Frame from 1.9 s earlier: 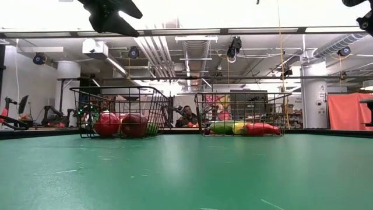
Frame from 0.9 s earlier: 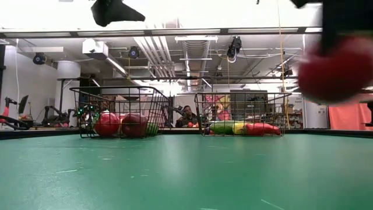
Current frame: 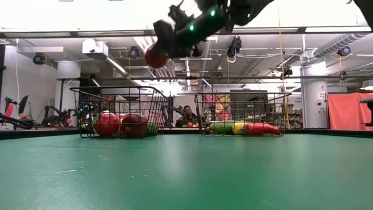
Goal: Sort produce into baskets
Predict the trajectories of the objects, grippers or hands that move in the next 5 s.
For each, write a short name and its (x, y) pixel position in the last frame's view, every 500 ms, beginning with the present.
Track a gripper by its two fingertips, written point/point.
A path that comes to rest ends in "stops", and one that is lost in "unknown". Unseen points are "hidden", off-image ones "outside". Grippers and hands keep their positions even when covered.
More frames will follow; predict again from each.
red apple: (157, 56) (150, 74) (134, 99) (124, 115) stops
robot's left gripper: outside outside outside outside outside (120, 12)/outside (101, 21)/outside (97, 45)/(95, 26) (97, 60)/(98, 43) (98, 63)/(99, 47) (96, 61)/(97, 44)
robot's right gripper: (150, 52)/(163, 56) (145, 72)/(158, 75) (146, 73)/(159, 76) (135, 48)/(145, 55) (178, 22)/(183, 34) (230, 10)/(229, 26) (261, 12)/(256, 29) (283, 13)/(275, 29) (287, 14)/(277, 26) (283, 18)/(276, 29) (283, 16)/(276, 30)

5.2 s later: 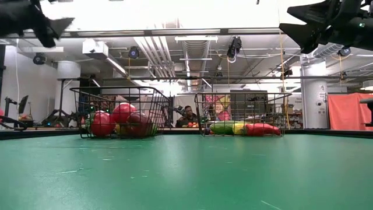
robot's left gripper: (78, 19)/outside (71, 14)/outside (88, 22)/(85, 5) (97, 58)/(95, 55) (97, 59)/(96, 55) (97, 56)/(95, 51) stops

